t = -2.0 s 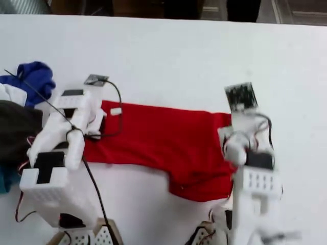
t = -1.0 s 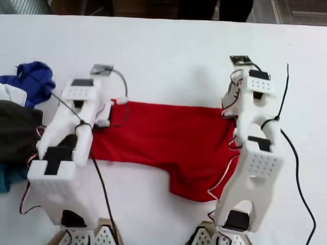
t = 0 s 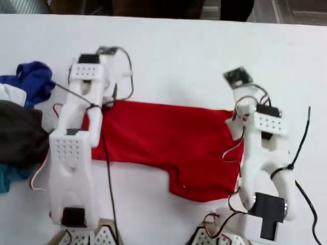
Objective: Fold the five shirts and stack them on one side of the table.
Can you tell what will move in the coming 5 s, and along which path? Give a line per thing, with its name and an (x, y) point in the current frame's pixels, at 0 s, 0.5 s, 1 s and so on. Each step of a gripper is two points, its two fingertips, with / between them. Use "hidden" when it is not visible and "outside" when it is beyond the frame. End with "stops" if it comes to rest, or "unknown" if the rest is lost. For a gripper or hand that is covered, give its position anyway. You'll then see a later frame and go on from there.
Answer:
left gripper: (108, 110)/(99, 109) (108, 110)/(100, 109) (108, 110)/(100, 109) (108, 110)/(100, 109) (106, 111)/(99, 110) (102, 127)/(95, 125) (97, 142)/(90, 140) (88, 138)/(81, 137) (81, 141)/(75, 140) (82, 147)/(76, 146) (83, 148)/(76, 147)
right gripper: (244, 130)/(254, 127) (238, 126)/(246, 125) (239, 117)/(246, 116) (245, 102)/(253, 101) (250, 92)/(264, 89) (244, 115)/(256, 110) (237, 137)/(248, 131) (221, 146)/(231, 139) (200, 166)/(208, 156) (197, 188)/(204, 177) (197, 194)/(203, 183)

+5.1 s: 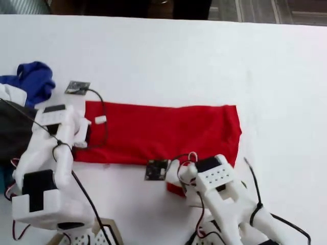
red shirt: (163, 142) (162, 141) (160, 136) (158, 131) (158, 132) (158, 133) (157, 133) (158, 133) (162, 130) stops
left gripper: (83, 148)/(76, 147) (83, 148)/(76, 147) (83, 148)/(76, 147) (83, 148)/(76, 147) (83, 148)/(76, 147) (83, 148)/(76, 147) (82, 146)/(76, 145) (83, 107)/(76, 107) (101, 102)/(94, 101) (104, 99)/(96, 98) (96, 118)/(89, 116)
right gripper: (197, 194)/(203, 184) (198, 189)/(202, 182) (200, 163)/(203, 158) (197, 137)/(202, 131) (201, 128)/(210, 121) (197, 140)/(206, 132) (209, 140)/(220, 133) (221, 154)/(228, 149) (229, 158)/(236, 154) (232, 160)/(239, 155) (224, 150)/(233, 143)

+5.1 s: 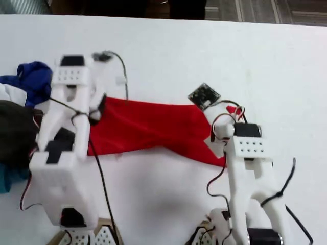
red shirt: (162, 130) (162, 132) (159, 133) (157, 134) (156, 134) (158, 133) (169, 132) (180, 130) (189, 133) (193, 134) (193, 134)
left gripper: (94, 123)/(87, 120) (93, 156)/(86, 153) (86, 147)/(79, 144) (85, 139)/(78, 136) (87, 132)/(81, 129) (97, 125)/(91, 123) (140, 120)/(135, 118) (183, 115)/(178, 112) (204, 128)/(198, 124) (212, 129)/(203, 124) (135, 108)/(126, 105)
right gripper: (222, 147)/(231, 140) (223, 128)/(232, 124) (222, 124)/(230, 121) (229, 136)/(238, 134) (242, 158)/(252, 156) (254, 178)/(264, 177) (261, 190)/(270, 189) (267, 201)/(277, 202) (269, 203)/(278, 204) stops

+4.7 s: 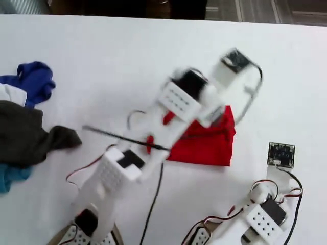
dark olive shirt: (23, 135) (23, 135) (20, 140) (17, 144) stops
left gripper: (214, 125)/(203, 119) (83, 97)/(74, 95) outside outside outside (40, 142)/(32, 143) (73, 180)/(65, 180) stops
right gripper: (269, 203)/(278, 204) (269, 203)/(278, 204) (269, 203)/(278, 204) (256, 179)/(265, 179) (234, 136)/(245, 133) (212, 91)/(225, 86) (167, 92)/(184, 86) (164, 111)/(175, 107) (170, 125)/(179, 120) (175, 138)/(183, 133) (182, 148)/(188, 143)

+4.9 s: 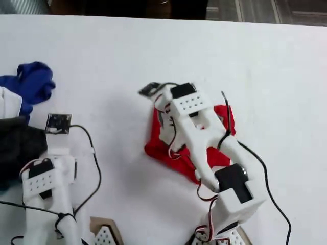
red shirt: (192, 139) (192, 139) (192, 140) (193, 143) (195, 143) (195, 143) (194, 143) (198, 142) (202, 139) stops
right gripper: (180, 149)/(185, 144) (191, 145)/(198, 140) (201, 149)/(208, 144) (211, 165)/(219, 160) (238, 129)/(249, 124) (235, 131)/(245, 128) (225, 133)/(236, 130) (233, 131)/(241, 128) (233, 124)/(243, 121) (233, 122)/(243, 119) (231, 122)/(243, 118)

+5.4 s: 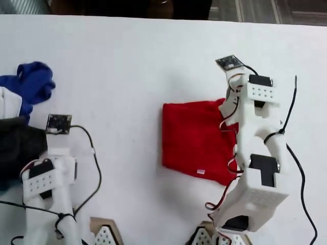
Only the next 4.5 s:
red shirt: (202, 138) (202, 138) (202, 138) (204, 135) (207, 130) stops
left gripper: (75, 181)/(67, 181) (75, 181)/(67, 181) (75, 181)/(67, 181) (75, 181)/(67, 181) (75, 181)/(67, 181) (75, 181)/(67, 181) (75, 181)/(67, 181) (75, 181)/(67, 181) (72, 173)/(65, 173) (105, 135)/(97, 133)
right gripper: (230, 121)/(243, 117) (230, 124)/(241, 120) (232, 121)/(239, 118) (238, 108)/(244, 105) (236, 102)/(242, 98) (234, 100)/(242, 97) (234, 101)/(243, 99) (233, 103)/(245, 100) (239, 98)/(253, 96) (249, 141)/(260, 139)

